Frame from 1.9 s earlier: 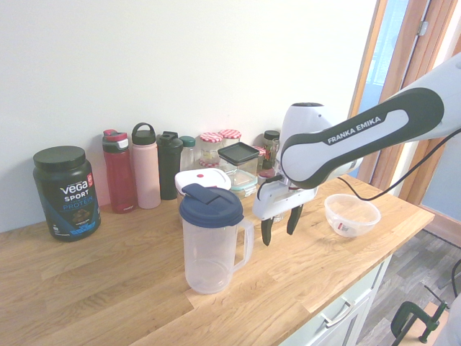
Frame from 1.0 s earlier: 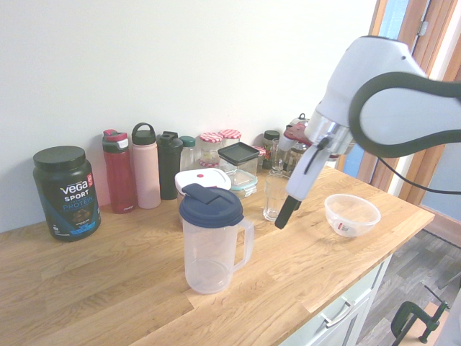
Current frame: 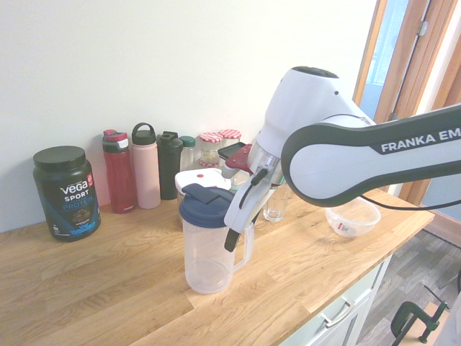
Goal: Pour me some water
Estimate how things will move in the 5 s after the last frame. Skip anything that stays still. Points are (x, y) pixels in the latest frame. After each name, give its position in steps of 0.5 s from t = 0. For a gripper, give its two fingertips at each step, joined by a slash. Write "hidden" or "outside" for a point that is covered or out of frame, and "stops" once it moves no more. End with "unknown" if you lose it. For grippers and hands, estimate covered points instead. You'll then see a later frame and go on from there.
clear pitcher with blue lid: (212, 239) (211, 236) (208, 234) (211, 230) (233, 210) (257, 189) (301, 161) (326, 139) (320, 133) (301, 155) (298, 164)
robot gripper: (228, 250)/(249, 228) (228, 248)/(246, 229) (229, 242)/(238, 234) (236, 237)/(240, 233) (261, 215)/(265, 211) (287, 192)/(292, 188) (331, 158)/(334, 156) (352, 132)/(355, 131) (341, 124)/(342, 122) (320, 142)/(317, 140) (316, 151)/(313, 149)

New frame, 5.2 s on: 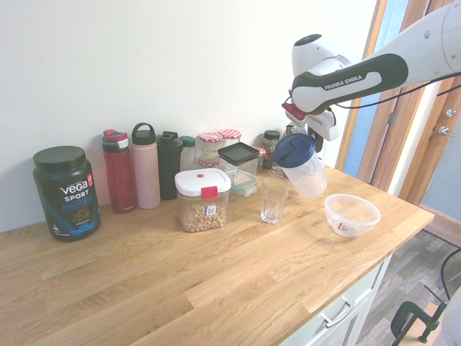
clear pitcher with blue lid: (300, 164) (311, 165) (311, 164) (308, 159) (309, 139) (300, 130) (252, 168) (225, 200) (210, 223) (204, 237) (204, 242)
robot gripper: (318, 151)/(315, 149) (329, 150)/(326, 148) (328, 149)/(325, 147) (325, 144)/(322, 142) (332, 126)/(329, 123) (329, 117)/(329, 115) (279, 165)/(283, 162) (250, 203)/(254, 199) (237, 226)/(241, 222) (231, 240)/(235, 235) (233, 246)/(241, 235)

